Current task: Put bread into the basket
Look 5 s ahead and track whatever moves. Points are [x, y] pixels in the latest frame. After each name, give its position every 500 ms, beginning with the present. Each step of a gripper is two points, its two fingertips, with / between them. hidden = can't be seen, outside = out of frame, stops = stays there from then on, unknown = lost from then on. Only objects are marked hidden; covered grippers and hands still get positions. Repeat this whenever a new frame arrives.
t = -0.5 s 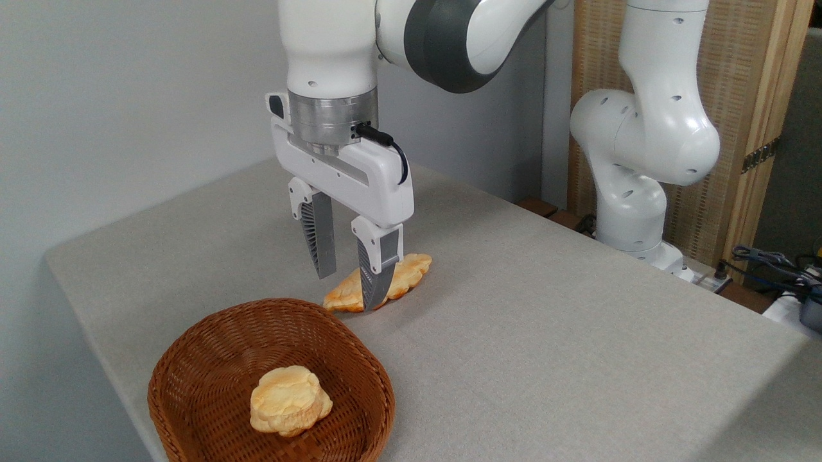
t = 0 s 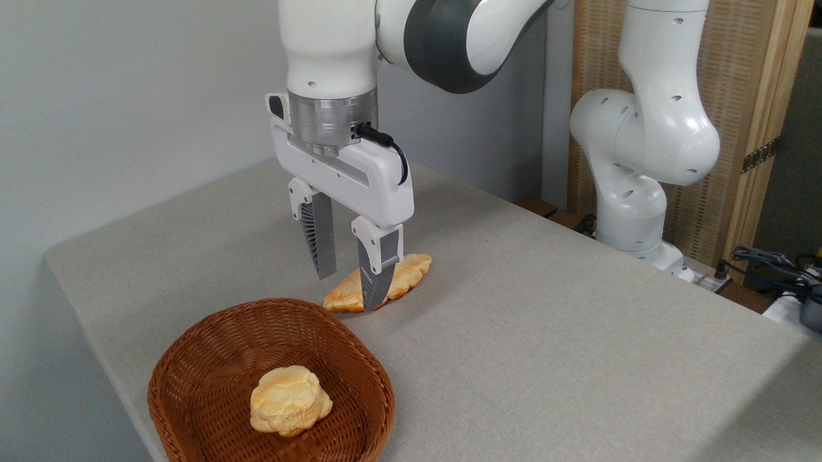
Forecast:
long golden bread: [378, 282] [378, 282] [378, 282] [378, 282] [375, 279] [372, 276] [373, 279] [365, 272] [328, 254] [257, 309] [253, 327]
robot gripper: [324, 277]/[369, 311] [333, 272]/[373, 305] [342, 268]/[378, 299] [351, 263]/[383, 294] [353, 270]/[382, 299] [355, 277]/[380, 304] [358, 278]/[376, 300] [351, 268]/[366, 287] [313, 249]/[329, 267] [240, 303]/[261, 323] [234, 323]/[257, 348]

